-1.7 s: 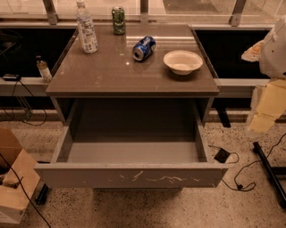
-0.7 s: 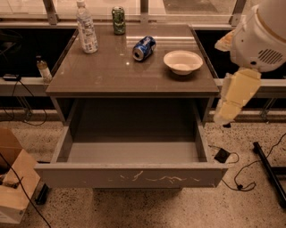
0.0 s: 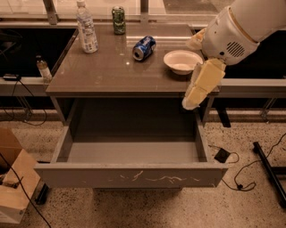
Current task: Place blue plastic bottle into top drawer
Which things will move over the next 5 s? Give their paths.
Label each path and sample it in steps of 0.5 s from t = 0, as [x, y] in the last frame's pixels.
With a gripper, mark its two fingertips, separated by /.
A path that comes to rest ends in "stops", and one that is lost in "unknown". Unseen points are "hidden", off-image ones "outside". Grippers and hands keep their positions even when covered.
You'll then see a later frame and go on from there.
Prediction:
robot gripper: [187, 106]/[187, 44] [185, 107]/[188, 47] [177, 104]/[184, 50] [164, 97]/[176, 49] [147, 84]/[163, 39] [127, 71]/[139, 30] [117, 65]/[128, 26] [111, 64]/[123, 25] [98, 64]/[112, 27] [88, 62]/[104, 27] [79, 59]/[96, 26]

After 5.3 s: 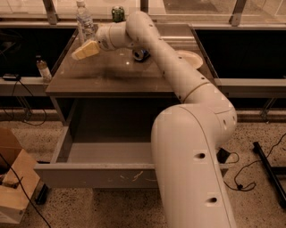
robot gripper: [74, 56]/[91, 25] [68, 52]/[85, 25] [64, 50]/[82, 25] [65, 47]/[82, 24] [65, 45]/[81, 23] [66, 44]/[81, 24] [68, 42]/[80, 25] [75, 38]/[80, 29] [77, 37]/[80, 29] [79, 38]/[82, 29] [83, 45]/[86, 34]

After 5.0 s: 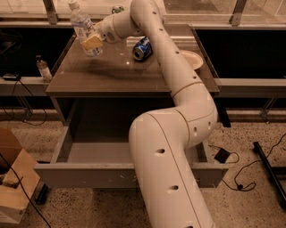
clear plastic bottle with blue label: [86, 30] [95, 33] [107, 32] [121, 38] [133, 46] [140, 74] [151, 109] [153, 119] [154, 120] [152, 126] [149, 132]
robot gripper: [83, 45]/[86, 34] [95, 48]/[96, 36] [109, 48]/[110, 36] [124, 54]/[124, 41] [139, 64]/[138, 49] [148, 90]/[147, 74] [160, 122]/[159, 107] [162, 131]/[160, 117] [164, 132]/[162, 118] [161, 137]/[159, 124] [158, 143]/[156, 130]

